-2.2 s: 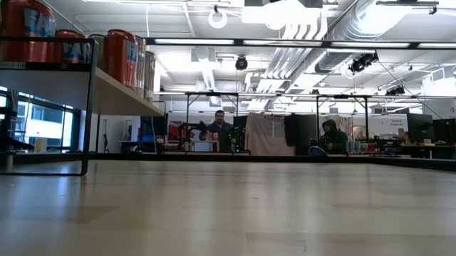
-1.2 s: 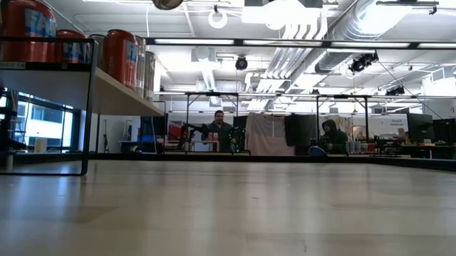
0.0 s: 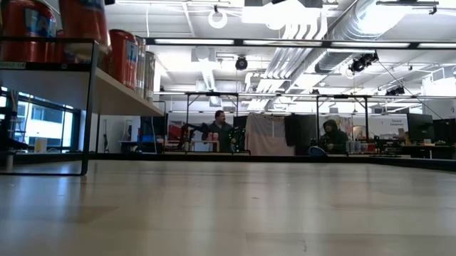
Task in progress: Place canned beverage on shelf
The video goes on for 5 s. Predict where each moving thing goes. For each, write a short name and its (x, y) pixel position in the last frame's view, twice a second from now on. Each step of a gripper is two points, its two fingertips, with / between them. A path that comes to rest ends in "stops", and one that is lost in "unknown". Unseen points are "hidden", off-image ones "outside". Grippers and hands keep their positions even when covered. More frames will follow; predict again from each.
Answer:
orange Fanta can: (84, 25) (83, 29) (83, 33) (83, 34) (84, 35) (88, 36) stops
robot's left gripper: (95, 12)/outside (93, 25)/(74, 5) (94, 32)/(77, 13) (91, 31)/(76, 11) (95, 35)/(79, 16) (96, 38)/(82, 18) (100, 39)/(86, 18) (104, 30)/(89, 5) (133, 8)/outside (162, 30)/(160, 20) (154, 40)/(153, 39)

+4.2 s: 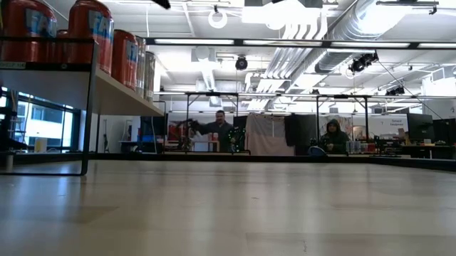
robot's left gripper: outside (163, 35)/(162, 30) (153, 42)/(152, 42) (143, 43)/(143, 43) (136, 42)/(136, 42) (137, 20)/(137, 20) outside (90, 5)/(90, 5) (81, 22)/(81, 22) (84, 27)/(84, 27) (87, 23)/(87, 23)

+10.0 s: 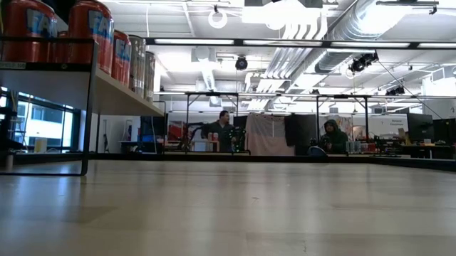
robot's left gripper: (79, 27)/(79, 27) (81, 24)/(81, 24) (111, 4)/(111, 4) (114, 25)/(114, 25) (114, 27)/(114, 27) (116, 27)/(116, 27) (116, 29)/(116, 29) (116, 29)/(116, 29) (104, 16)/(104, 16) (85, 16)/(85, 16) (80, 30)/(80, 30)

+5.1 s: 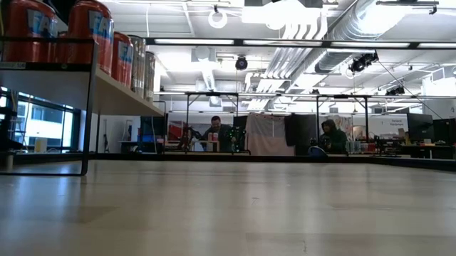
robot's left gripper: (80, 30)/(80, 30) (79, 30)/(79, 30) (78, 28)/(78, 28) (79, 19)/(79, 19) (81, 28)/(81, 28) (80, 28)/(80, 28) (86, 12)/(86, 12) outside outside outside outside
robot's right gripper: outside/(271, 1) outside/(271, 1) outside/(271, 1) outside/(272, 1) outside/(269, 0) outside/(269, 0) outside/(270, 1) outside outside outside outside

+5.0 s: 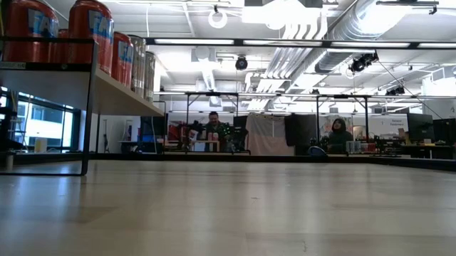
robot's left gripper: outside outside outside (108, 18)/(108, 18) (102, 33)/(102, 33) (102, 35)/(102, 35) (103, 40)/(103, 40) (106, 44)/(106, 44) (112, 38)/(112, 38) (101, 24)/(101, 24) (104, 31)/(104, 31)

